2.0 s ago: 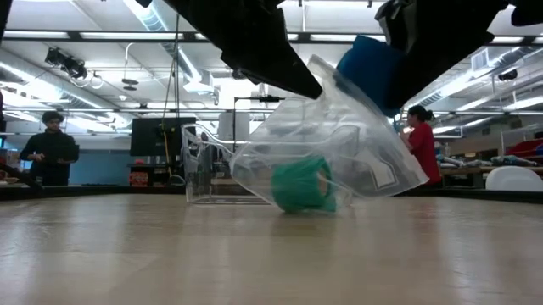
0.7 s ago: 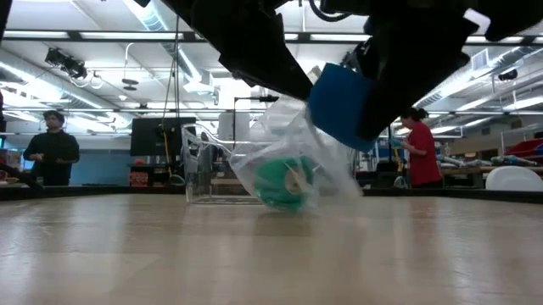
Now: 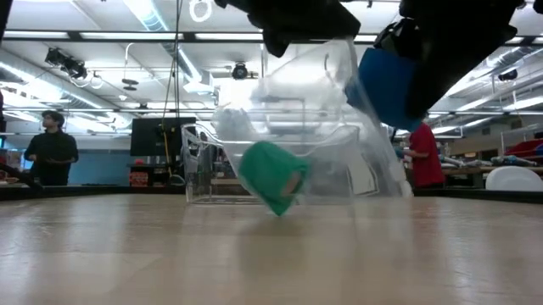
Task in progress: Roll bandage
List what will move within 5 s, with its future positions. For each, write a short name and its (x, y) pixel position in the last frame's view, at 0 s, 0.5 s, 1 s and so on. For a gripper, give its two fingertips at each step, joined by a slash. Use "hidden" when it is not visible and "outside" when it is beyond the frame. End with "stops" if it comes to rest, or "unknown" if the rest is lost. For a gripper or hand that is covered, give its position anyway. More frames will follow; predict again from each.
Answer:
clear zipper bag: (312, 132) (290, 141) (283, 139) (277, 140) (277, 139) (277, 136) (277, 121) (305, 108) (349, 102) (395, 99) (440, 96)
green bandage roll: (272, 176) (262, 180) (257, 181) (251, 181) (252, 180) (253, 176) (258, 163) (294, 158) (345, 160) (399, 162) (452, 165)
blue bandage roll: (392, 88) (374, 91) (369, 100) (359, 103) (357, 103) (344, 108) (344, 127) (374, 99) (410, 70) (445, 44) (481, 18)
robot's left gripper: (357, 33)/(358, 30) (340, 44)/(341, 42) (315, 53)/(312, 49) (295, 69)/(291, 67) (289, 71)/(288, 71) (301, 74)/(300, 74) (314, 62)/(314, 62) (337, 28)/(337, 27) (388, 29)/(388, 29) outside outside
robot's right gripper: (409, 117)/(393, 118) (389, 118)/(375, 119) (392, 136)/(377, 136) (376, 131)/(362, 132) (375, 131)/(360, 133) (358, 136)/(342, 140) (341, 141)/(336, 149) (375, 114)/(366, 126) (469, 69)/(452, 97) outside/(476, 27) outside

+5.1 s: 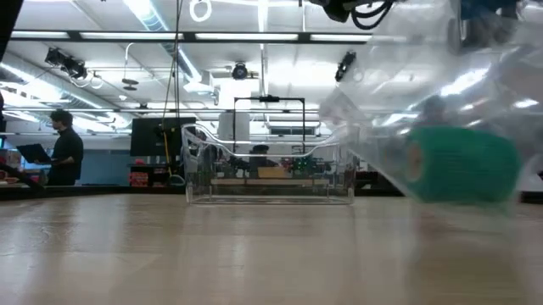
clear zipper bag: (450, 95) (446, 95) (445, 97) (444, 99) (441, 102) (420, 96) (417, 97) (403, 101) (395, 109) (391, 118) (337, 116)
green bandage roll: (462, 165) (440, 160) (436, 155) (440, 160) (445, 167) (378, 156) (381, 153) (391, 161) (386, 173) (377, 186) (323, 183)
blue bandage roll: (488, 13) (500, 20) (497, 21) (498, 22) (501, 23) (477, 39) (473, 45) (455, 69) (444, 101) (436, 134) (383, 139)
robot's left gripper: outside outside outside outside outside outside outside (432, 4)/(432, 4) (413, 19)/(414, 18) (410, 20)/(410, 20) (358, 6)/(358, 6)
robot's right gripper: outside outside outside outside outside outside/(491, 51) outside/(477, 59) (467, 5)/(458, 63) (454, 6)/(444, 60) (477, 15)/(454, 52) (483, 83)/(456, 105)

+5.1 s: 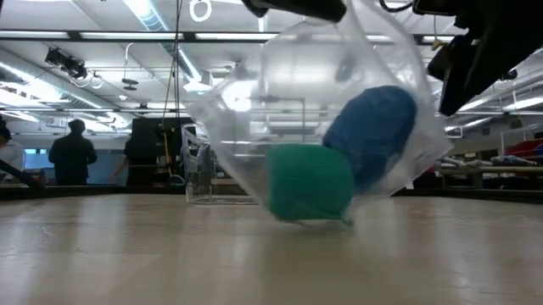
clear zipper bag: (324, 114) (307, 117) (310, 114) (328, 112) (370, 109) (384, 107) (382, 104) (368, 109) (352, 120) (339, 119) (339, 122)
green bandage roll: (310, 182) (296, 179) (305, 175) (332, 172) (392, 166) (414, 166) (414, 163) (397, 167) (379, 181) (364, 179) (364, 179)
blue bandage roll: (370, 138) (354, 142) (361, 137) (374, 125) (407, 94) (419, 90) (416, 89) (401, 97) (386, 112) (374, 111) (373, 111)
robot's left gripper: (344, 14)/(344, 14) (332, 21)/(332, 21) (337, 13)/(337, 13) (334, 18)/(334, 17) (312, 45)/(312, 44) (306, 39)/(313, 33) outside (388, 19)/outside (409, 31)/(432, 10) (406, 41)/(422, 29) (401, 52)/(412, 43)
robot's right gripper: (473, 90)/(447, 111) (443, 146)/(422, 154) (419, 137)/(400, 145) (397, 144)/(396, 144) (434, 89)/(434, 89) (450, 62)/(450, 62) (448, 58)/(448, 58) (435, 59)/(435, 59) (417, 98)/(417, 98) (406, 81)/(406, 81) (404, 80)/(404, 80)

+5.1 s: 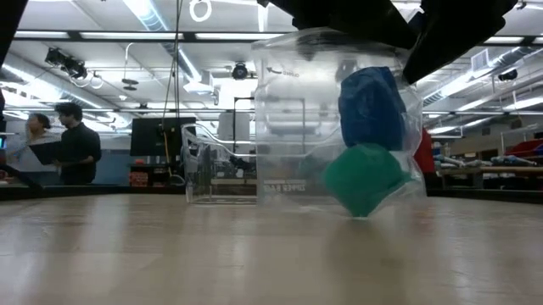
clear zipper bag: (339, 122) (332, 121) (323, 120) (312, 119) (322, 111) (333, 107) (352, 119) (363, 125) (363, 123) (363, 121) (362, 116)
green bandage roll: (364, 179) (358, 175) (345, 174) (330, 174) (343, 161) (357, 153) (374, 168) (384, 176) (385, 174) (386, 172) (386, 167)
blue bandage roll: (372, 111) (366, 107) (353, 107) (338, 108) (347, 93) (353, 87) (346, 113) (343, 127) (343, 124) (343, 120) (341, 115)
robot's left gripper: (401, 52)/(413, 43) (403, 52)/(406, 50) (395, 60)/(397, 59) (381, 54)/(383, 52) (387, 27)/(389, 25) (386, 27)/(388, 25) (353, 58)/(355, 57) (362, 33)/(363, 31) (358, 37)/(359, 35) (372, 22)/(373, 20) (355, 36)/(356, 35)
robot's right gripper: (404, 80)/(404, 80) (400, 77)/(400, 77) (402, 78)/(402, 78) (419, 66)/(413, 72) (386, 37)/(370, 56) (375, 53)/(374, 53) (383, 55)/(383, 55) (383, 18)/(375, 26) (390, 10)/(379, 24) (379, 9)/(375, 14) (382, 23)/(381, 23)

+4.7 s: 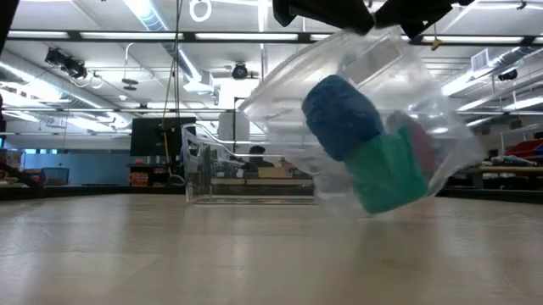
clear zipper bag: (363, 120) (361, 114) (358, 107) (361, 101) (382, 100) (403, 99) (426, 91) (456, 59) (486, 28) (479, 38) (475, 55)
green bandage roll: (387, 171) (385, 164) (383, 157) (382, 151) (386, 155) (389, 158) (391, 161) hidden hidden (519, 10) (512, 41)
blue bandage roll: (343, 119) (340, 112) (337, 106) (336, 101) (340, 101) (343, 101) (358, 93) (417, 52) (476, 10) (450, 3) (437, 30)
robot's left gripper: (367, 26)/(368, 25) (339, 49)/(340, 49) (355, 15)/(356, 13) (362, 3)/(364, 1) (333, 32)/(334, 31) (332, 14)/(330, 13) outside outside outside outside outside
robot's right gripper: (379, 19)/(379, 19) (384, 23)/(383, 23) outside/(377, 12) (375, 10)/(374, 12) (374, 10)/(374, 10) (390, 19)/(387, 23) (404, 5)/(383, 17) outside outside outside outside

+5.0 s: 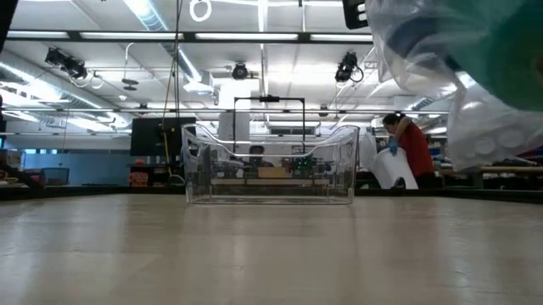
clear zipper bag: (475, 55) (462, 76) (411, 106) (367, 114) (370, 102) (400, 96) (412, 118) (364, 110) (363, 119) (346, 112) (344, 120)
green bandage roll: (512, 41) (486, 83) (401, 158) (370, 162) (377, 144) (401, 137) (413, 168) (356, 162) (377, 170) (344, 164) (333, 180)
blue bandage roll: (437, 30) (420, 44) (399, 97) (384, 118) (399, 108) (430, 98) (446, 121) (393, 118) (392, 122) (377, 119) (373, 134)
robot's left gripper: outside outside outside (317, 34)/(320, 26) (324, 10)/(333, 1) outside (328, 42)/(341, 21) (313, 40)/(325, 19) (314, 38)/(325, 19) (318, 33)/(318, 32) (313, 46)/(313, 46)
robot's right gripper: outside (394, 25)/(394, 25) (373, 64)/(373, 64) (380, 89)/(380, 89) (406, 58)/(406, 58) (445, 54)/(445, 54) (458, 59)/(458, 59) (410, 74)/(410, 74) (392, 72)/(392, 72) (388, 67)/(388, 67) (390, 21)/(384, 27)

